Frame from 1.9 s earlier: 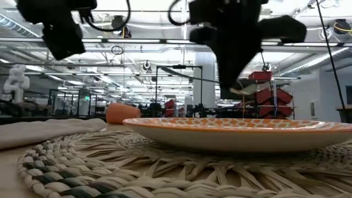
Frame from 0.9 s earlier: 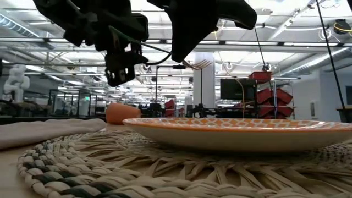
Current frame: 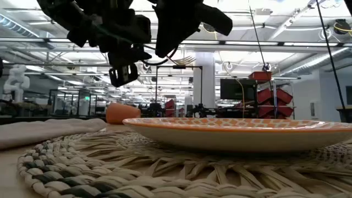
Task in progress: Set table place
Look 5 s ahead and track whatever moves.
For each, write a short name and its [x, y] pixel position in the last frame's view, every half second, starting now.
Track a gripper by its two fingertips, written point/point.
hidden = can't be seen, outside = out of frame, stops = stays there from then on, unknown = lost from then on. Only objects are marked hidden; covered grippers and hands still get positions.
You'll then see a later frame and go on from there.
gold fork with green handle: [143, 45] [146, 56] [145, 70] [125, 72] [97, 68] [71, 65] [67, 58] [62, 51] [57, 44] [51, 52] [51, 66]
left gripper: [129, 76]/[151, 57] [134, 75]/[150, 62] [132, 80]/[143, 76] [116, 80]/[123, 78] [97, 75]/[102, 74] [81, 71]/[86, 70] [76, 64]/[81, 62] [71, 57]/[75, 54] [65, 50]/[69, 47] [58, 61]/[62, 58] [60, 73]/[64, 70]
right gripper: [156, 54]/[162, 58] [159, 54]/[165, 58] [173, 63]/[180, 65] [179, 69]/[183, 70] [152, 72]/[157, 75] [109, 75]/[118, 81] [103, 71]/[112, 78] [97, 67]/[105, 75] [91, 63]/[98, 72] [91, 59]/[98, 68] [91, 65]/[98, 74]

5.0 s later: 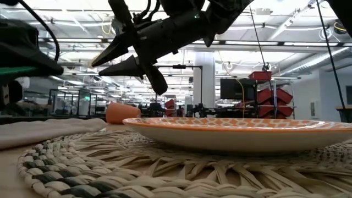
gold fork with green handle: [51, 66] [51, 79] [51, 88] [51, 92] [51, 102] [51, 117] [48, 121] [45, 124] [43, 126] [43, 126] [44, 121]
left gripper: [60, 73]/[64, 70] [59, 85]/[63, 82] [58, 96]/[62, 93] [59, 100]/[63, 97] [52, 108]/[56, 105] [31, 124]/[37, 119] [22, 99]/[34, 94] [12, 74]/[31, 69] [9, 54]/[30, 46] [14, 40]/[34, 28] [16, 32]/[34, 16]
right gripper: [91, 65]/[98, 74] [102, 84]/[110, 92] [103, 105]/[111, 110] [95, 109]/[102, 114] [93, 109]/[101, 114] [91, 106]/[97, 111] [87, 106]/[94, 113] [84, 107]/[91, 114] [82, 108]/[89, 115] [83, 107]/[89, 113] [83, 118]/[89, 122]

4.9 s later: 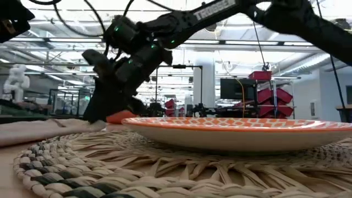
left gripper: [17, 32]/[35, 16] [11, 31]/[25, 11] [11, 31]/[26, 11] [11, 31]/[27, 11] [11, 31]/[28, 11] [26, 38]/[37, 20] [58, 52]/[57, 40] [73, 47]/[75, 39] [69, 66]/[71, 59] [82, 74]/[87, 67] [95, 83]/[102, 76]
right gripper: [83, 118]/[90, 123] [80, 118]/[85, 121] [77, 114]/[81, 118] [76, 111]/[79, 115] [77, 100]/[80, 104] [96, 97]/[100, 100] [132, 108]/[139, 109] [113, 115]/[122, 115] [76, 99]/[83, 103] outside outside

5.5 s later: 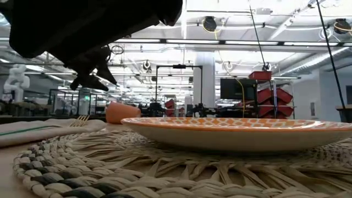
orange cup: [123, 114] [123, 114] [124, 114] [139, 109] [154, 104] [170, 103] [187, 103] [204, 104] [211, 105] [209, 106] [208, 107]
left gripper: [108, 90]/[117, 84] [106, 109]/[118, 102] [109, 110]/[127, 109] [128, 105]/[139, 105] [146, 99]/[151, 102] [163, 97]/[165, 101] [180, 99]/[180, 102] [198, 100]/[195, 102] [205, 100]/[201, 103] [205, 100]/[200, 103] [207, 97]/[201, 102]
right gripper: outside outside outside outside outside outside outside [282, 8]/[284, 8] [271, 9]/[274, 9] [267, 11]/[270, 11] [267, 12]/[270, 11]

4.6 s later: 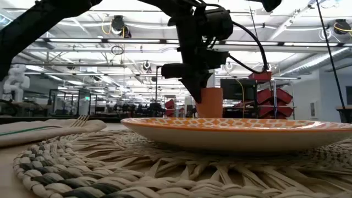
orange cup: [209, 107] [208, 107] [208, 107] [208, 107] [208, 107] [208, 107] [208, 107] [213, 107] [231, 106] [260, 105] [278, 104]
left gripper: [206, 100]/[200, 103] [207, 97]/[201, 101] [196, 70]/[191, 73] [158, 40]/[154, 42] [120, 21]/[118, 23] [96, 46]/[93, 48] [100, 41]/[97, 44] [100, 38]/[98, 40] [99, 39]/[97, 41] [97, 50]/[95, 53] [100, 51]/[97, 53]
right gripper: [267, 12]/[270, 11] [267, 12]/[270, 11] [258, 9]/[261, 9] [231, 25]/[234, 28] [206, 64]/[209, 66] [196, 75]/[199, 77] [206, 86]/[209, 87] [217, 100]/[220, 101] [233, 102]/[236, 104] [263, 100]/[267, 101] [281, 98]/[285, 99]

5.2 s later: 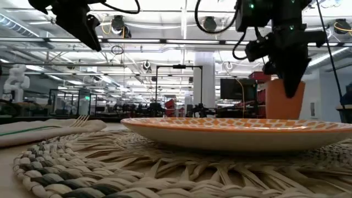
left gripper: [101, 50]/[99, 52] [102, 47]/[100, 49] [104, 44]/[101, 46] [101, 28]/[98, 30] [72, 9]/[69, 8] [94, 17]/[91, 10] [95, 33]/[91, 27] [97, 47]/[94, 42] [99, 53]/[97, 49] [100, 57]/[98, 53] [100, 57]/[98, 53]
right gripper: [287, 97]/[290, 98] [287, 99]/[290, 101] [276, 80]/[281, 83] [270, 37]/[274, 40] [295, 9]/[297, 11] [283, 13]/[280, 19] [286, 30]/[281, 36] [284, 42]/[280, 47] [279, 48]/[277, 51] stops

